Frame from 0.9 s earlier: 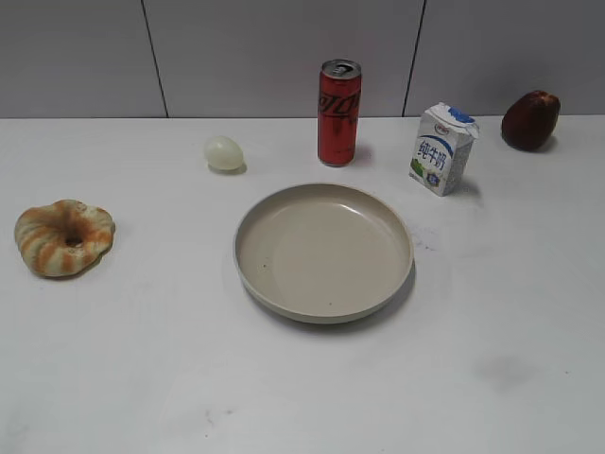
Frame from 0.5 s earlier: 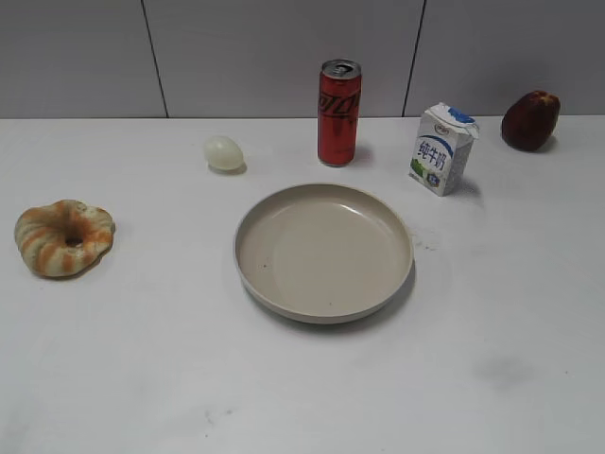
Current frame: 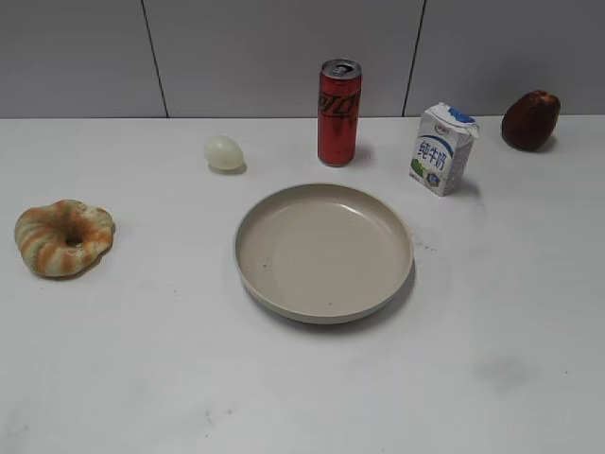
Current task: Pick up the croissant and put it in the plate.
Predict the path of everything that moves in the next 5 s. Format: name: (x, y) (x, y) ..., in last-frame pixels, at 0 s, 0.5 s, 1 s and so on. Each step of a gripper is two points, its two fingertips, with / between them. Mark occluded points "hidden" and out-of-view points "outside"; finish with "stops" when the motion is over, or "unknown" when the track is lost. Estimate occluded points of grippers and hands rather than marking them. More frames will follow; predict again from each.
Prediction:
ring-shaped striped croissant: (64, 238) (64, 238) (64, 238) (64, 238) (65, 235) (68, 221) (142, 179) (297, 170) (332, 237) (329, 243) (329, 243)
black robot gripper: outside outside outside (1, 185)/(41, 191) (12, 224)/(72, 230) (33, 215)/(69, 221) (118, 178)/(140, 184) (273, 173)/(293, 180) (306, 233)/(329, 244) (255, 191)/(299, 211) (101, 161)/(155, 171)

